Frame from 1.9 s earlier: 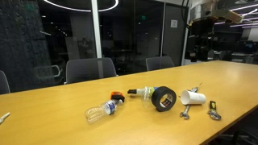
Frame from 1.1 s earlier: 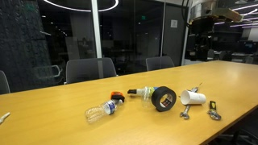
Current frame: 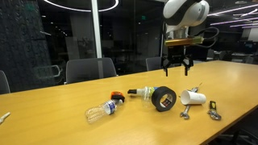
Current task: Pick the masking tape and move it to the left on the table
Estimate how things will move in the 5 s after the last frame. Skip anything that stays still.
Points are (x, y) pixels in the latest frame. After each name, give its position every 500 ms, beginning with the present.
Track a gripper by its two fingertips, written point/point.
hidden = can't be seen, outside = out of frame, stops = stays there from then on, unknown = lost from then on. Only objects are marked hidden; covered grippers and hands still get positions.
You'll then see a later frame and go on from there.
black roll of tape: (164, 99) (164, 99) (163, 99) (163, 99) (163, 99) (163, 99) (162, 94) (158, 86) (142, 75) (121, 74) (105, 80)
gripper: (185, 75)/(168, 76) (185, 85)/(169, 85) (183, 87)/(168, 89) (173, 87)/(160, 90) (171, 90)/(158, 92) (169, 96)/(160, 97) (170, 96)/(162, 97) (167, 84)/(159, 85) (151, 71)/(143, 72) (131, 71)/(121, 72) (115, 76)/(104, 78)

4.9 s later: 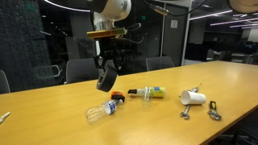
black roll of tape: (107, 79) (99, 85) (93, 95) (94, 100) (99, 102) (105, 106) (108, 109) (108, 112) (109, 121) (114, 119) (114, 119)
gripper: (118, 74)/(107, 76) (111, 80)/(100, 82) (107, 89)/(97, 93) (104, 87)/(93, 93) (107, 88)/(97, 95) (115, 95)/(105, 103) (118, 98)/(108, 107) (118, 100)/(107, 109) (118, 108)/(107, 117) (121, 102)/(102, 116) (130, 78)/(112, 88)

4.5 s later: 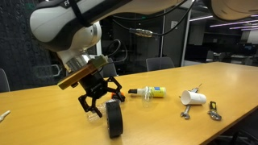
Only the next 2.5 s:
gripper: (121, 102)/(102, 116) (132, 75)/(114, 85) (161, 49)/(142, 57) (195, 52)/(174, 59) (212, 69)/(188, 73) (218, 78)/(192, 79)

